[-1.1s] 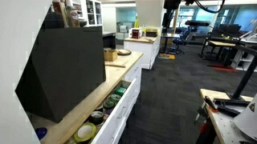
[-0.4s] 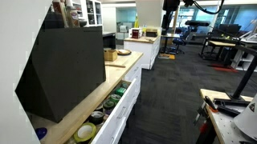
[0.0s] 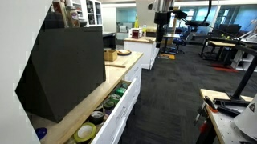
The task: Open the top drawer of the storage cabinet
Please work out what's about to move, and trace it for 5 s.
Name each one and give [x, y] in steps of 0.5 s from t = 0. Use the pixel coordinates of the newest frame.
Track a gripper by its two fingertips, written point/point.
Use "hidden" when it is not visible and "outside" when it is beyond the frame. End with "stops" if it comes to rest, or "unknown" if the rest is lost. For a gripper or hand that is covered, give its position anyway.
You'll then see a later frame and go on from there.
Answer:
gripper: [157, 42]/[157, 47] [146, 57]/[152, 62] [141, 58]/[148, 63] [141, 75]/[150, 80] [134, 95]/[145, 100] [125, 99]/[136, 104] [119, 102]/[130, 107] [118, 103]/[129, 107] [119, 107]/[131, 110] [116, 103]/[129, 107] [118, 101]/[131, 104]

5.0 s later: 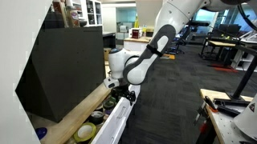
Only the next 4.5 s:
white drawer with metal handle: [109, 115] [109, 115] [109, 115] [111, 115] [112, 115] [115, 116] [120, 117] [123, 117] stops
gripper: [118, 101]/[131, 104] [117, 104]/[129, 107] [116, 107]/[127, 109] [119, 108]/[124, 109] [120, 109]/[123, 109] [126, 110]/[129, 111] [135, 113]/[138, 114] [139, 115]/[149, 116] [136, 110]/[149, 111] [133, 101]/[147, 103]

